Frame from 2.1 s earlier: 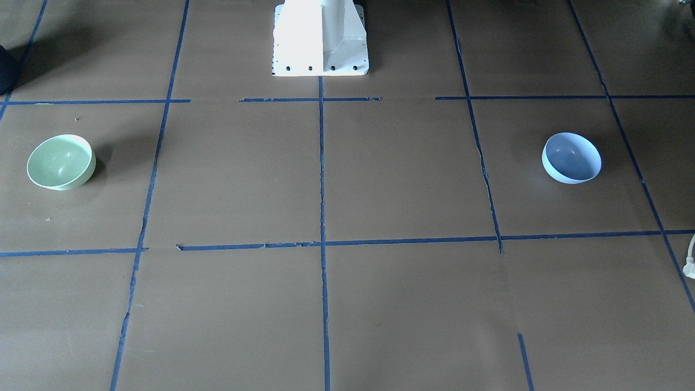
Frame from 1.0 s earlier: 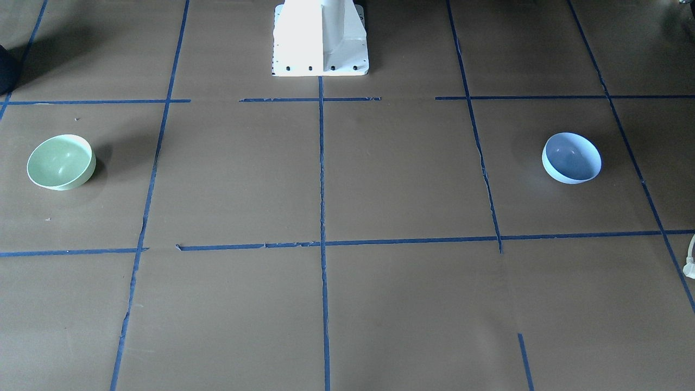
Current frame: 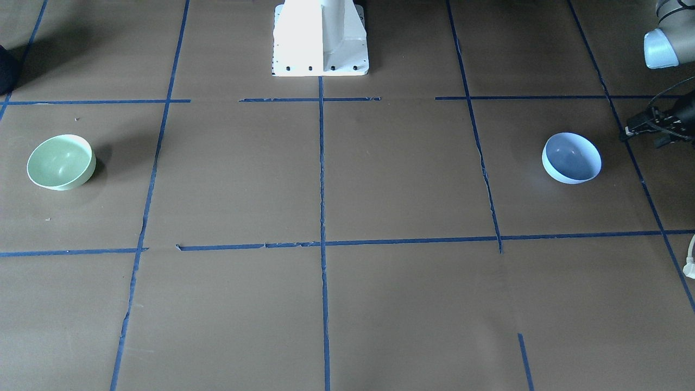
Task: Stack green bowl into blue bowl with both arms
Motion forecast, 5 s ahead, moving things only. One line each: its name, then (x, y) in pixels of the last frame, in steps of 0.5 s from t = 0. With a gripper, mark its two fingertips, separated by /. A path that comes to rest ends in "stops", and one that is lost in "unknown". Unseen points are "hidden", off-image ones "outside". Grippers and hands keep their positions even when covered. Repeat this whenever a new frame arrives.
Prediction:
blue bowl: (571, 159) (571, 159) (546, 163) (474, 176) (358, 174) (334, 172) (324, 171) stops
robot's left gripper: (652, 145)/(620, 139) (612, 166)/(584, 160) (590, 170)/(580, 168) (500, 180)/(499, 180) (374, 175)/(373, 175) (353, 172)/(351, 172) (348, 172)/(346, 172) (355, 173)/(336, 172) (363, 164)/(326, 161) stops
robot's right gripper: outside outside outside outside outside outside outside outside outside (32, 163)/outside (46, 169)/(26, 175)

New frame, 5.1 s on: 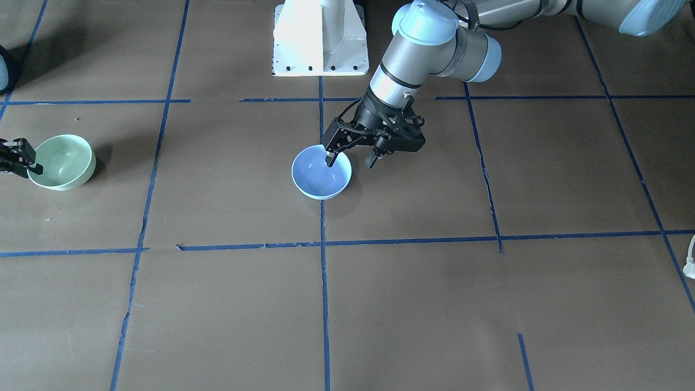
green bowl: (61, 163) (111, 152) (162, 143) (229, 150) (296, 157) (324, 162) (326, 165) stops
robot's left gripper: (365, 165)/(329, 163) (366, 166)/(329, 164) (369, 163)/(331, 158) (370, 157)/(331, 150) (370, 156)/(331, 149) (370, 156)/(331, 150) (370, 156)/(332, 150) (372, 157)/(334, 151) (387, 156)/(350, 151) (464, 159)/(428, 154) (633, 158)/(593, 149)
robot's right gripper: (47, 170)/(32, 174) (60, 167)/(58, 168) (153, 154)/(152, 154) (276, 156)/(274, 156) (302, 162)/(300, 162) (303, 164)/(301, 164) (305, 165)/(303, 165) (312, 159)/(297, 160) (256, 147)/(221, 150) (78, 170)/(39, 177) outside

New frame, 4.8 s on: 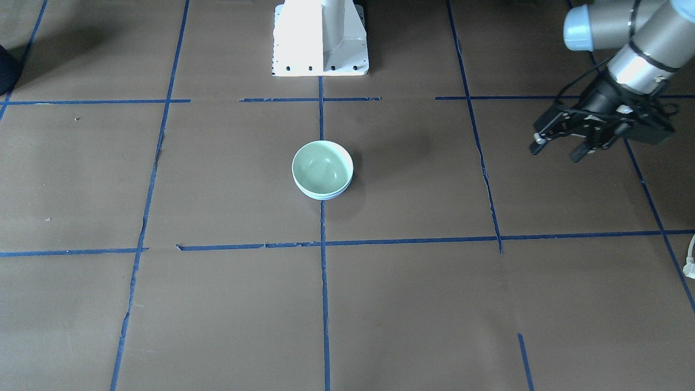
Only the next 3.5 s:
robot's left gripper: (566, 160)/(529, 153) outside/(689, 142) outside outside outside outside outside outside/(693, 123)

